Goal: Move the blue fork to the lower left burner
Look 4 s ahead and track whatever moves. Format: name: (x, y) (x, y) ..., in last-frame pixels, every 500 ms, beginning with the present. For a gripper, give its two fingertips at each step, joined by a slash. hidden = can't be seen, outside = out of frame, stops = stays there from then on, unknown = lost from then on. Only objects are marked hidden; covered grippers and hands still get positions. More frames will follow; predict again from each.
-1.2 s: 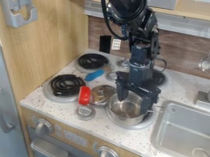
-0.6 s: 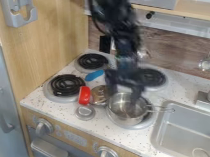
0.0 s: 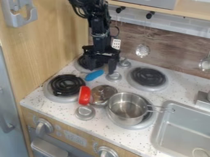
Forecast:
blue-handled fork: (98, 73) (98, 73) (97, 75) (97, 76) (97, 75) (94, 74) (91, 64) (80, 74) (70, 83)
black robot gripper: (91, 70)/(111, 74) (90, 72)/(108, 77) (88, 75)/(104, 78) (87, 78)/(102, 81) (87, 80)/(99, 82) (88, 80)/(97, 82) (85, 71)/(94, 73) (73, 80)/(84, 82) (62, 90)/(73, 92)

